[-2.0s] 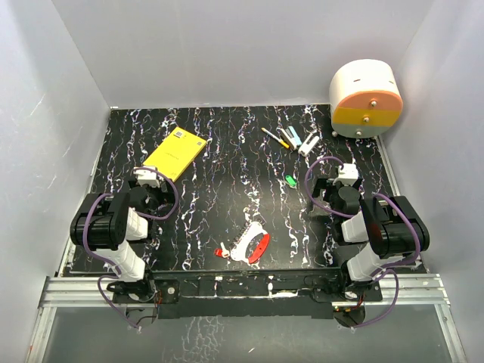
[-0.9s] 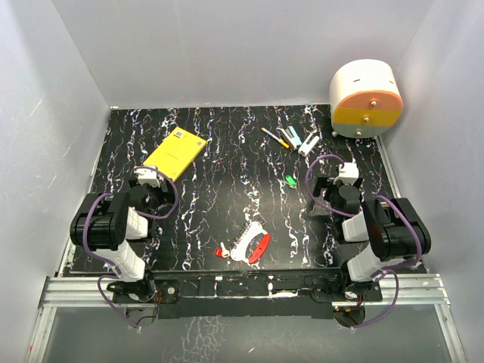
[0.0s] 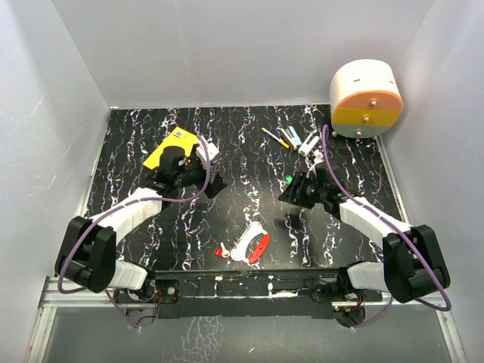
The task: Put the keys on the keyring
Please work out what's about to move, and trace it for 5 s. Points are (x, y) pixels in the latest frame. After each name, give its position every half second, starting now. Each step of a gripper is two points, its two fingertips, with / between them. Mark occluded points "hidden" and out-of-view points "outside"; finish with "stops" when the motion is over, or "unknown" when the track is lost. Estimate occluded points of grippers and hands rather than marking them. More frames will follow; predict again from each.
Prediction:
robot's left gripper: (212, 165)/(228, 184) (225, 172)/(236, 194) (223, 179)/(233, 202) (224, 179)/(234, 202) (227, 177)/(236, 199) (244, 184)/(249, 207) (250, 195)/(250, 217) (250, 205)/(248, 226) (251, 209)/(249, 224) (252, 212)/(250, 221) (251, 215)/(250, 222)
robot's right gripper: (279, 197)/(288, 200) (262, 223)/(269, 227) (263, 221)/(270, 224) (262, 220)/(264, 222) (262, 215)/(263, 215) (259, 214)/(260, 214) (253, 214)/(254, 213) (250, 213)/(251, 213) stops

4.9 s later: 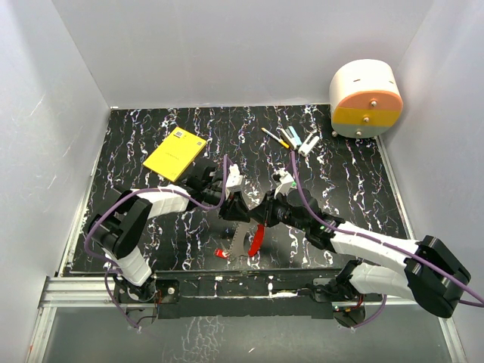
robot's right gripper: (248, 212)/(249, 212) (247, 211)/(248, 211) (245, 212)/(246, 212) (248, 209)/(249, 208) (248, 208)/(249, 207) (248, 208)/(249, 207) (249, 208)/(250, 207) (255, 210)/(256, 209) (256, 216)/(263, 213) (255, 214)/(261, 212) (252, 212)/(258, 209)

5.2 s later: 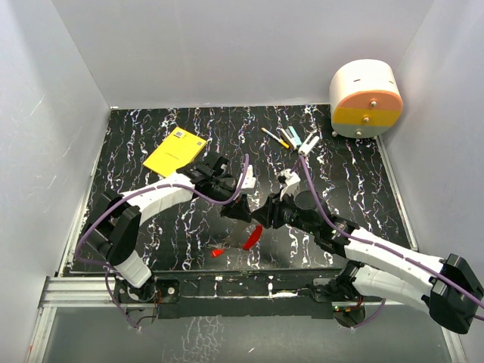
robot's left gripper: (251, 220)/(251, 221) (252, 220)/(251, 221) (252, 220)/(251, 223) (251, 225)/(251, 226) stops
robot's right gripper: (251, 213)/(257, 210) (250, 212)/(252, 211) (251, 210)/(252, 209) (250, 212)/(253, 211) (249, 218)/(253, 216) (248, 218)/(249, 218) (249, 219)/(250, 219) (251, 222)/(252, 221) (253, 224)/(254, 223) (254, 225)/(256, 225) (258, 233)/(263, 231)

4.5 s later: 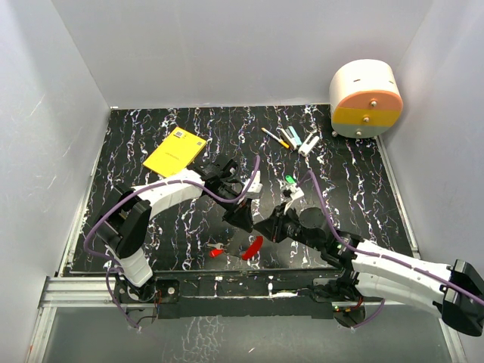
metal keyring plate with red handle: (245, 243) (243, 243) (242, 243) (240, 243) (242, 242) (253, 240) (254, 242) (255, 241) (252, 237) stops
key with red tag: (217, 250) (216, 249) (214, 249) (213, 249) (215, 249) (228, 251) (229, 253) (230, 255) (233, 254) (236, 255) (237, 257)

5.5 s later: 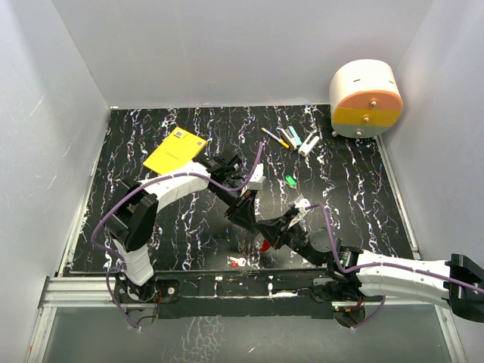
robot's right gripper: (255, 222)/(256, 221) (256, 221)/(257, 220) (259, 221)/(260, 220) (262, 225)/(264, 224) (264, 226)/(267, 225) (269, 225)/(274, 223) (262, 229)/(268, 225) (259, 226)/(266, 222) (263, 219)/(264, 218) (263, 219)/(264, 219) (266, 221)/(267, 221)

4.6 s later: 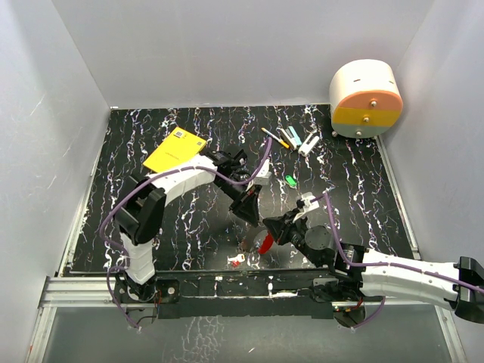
metal keyring plate with red handle: (257, 240) (258, 245) (259, 249) (260, 253) (262, 253) stops
key with red tag: (236, 260) (234, 264) (232, 269) stops
robot's left gripper: (259, 225)/(258, 226) (262, 229)/(261, 230) (262, 229)/(260, 231) (263, 228)/(261, 231) (263, 230)/(261, 233) (266, 236)/(263, 239) (266, 235)/(263, 238) (264, 234)/(262, 238) (268, 231)/(266, 234) (273, 232)/(271, 238) (266, 214)/(265, 220)
robot's right gripper: (264, 219)/(265, 219) (267, 222)/(268, 222) (264, 226)/(266, 226) (262, 227)/(264, 226) (264, 225)/(266, 225) (264, 224)/(265, 223) (269, 222)/(273, 221) (276, 228)/(285, 225) (274, 239)/(287, 235) (268, 247)/(285, 242) (266, 244)/(275, 240)

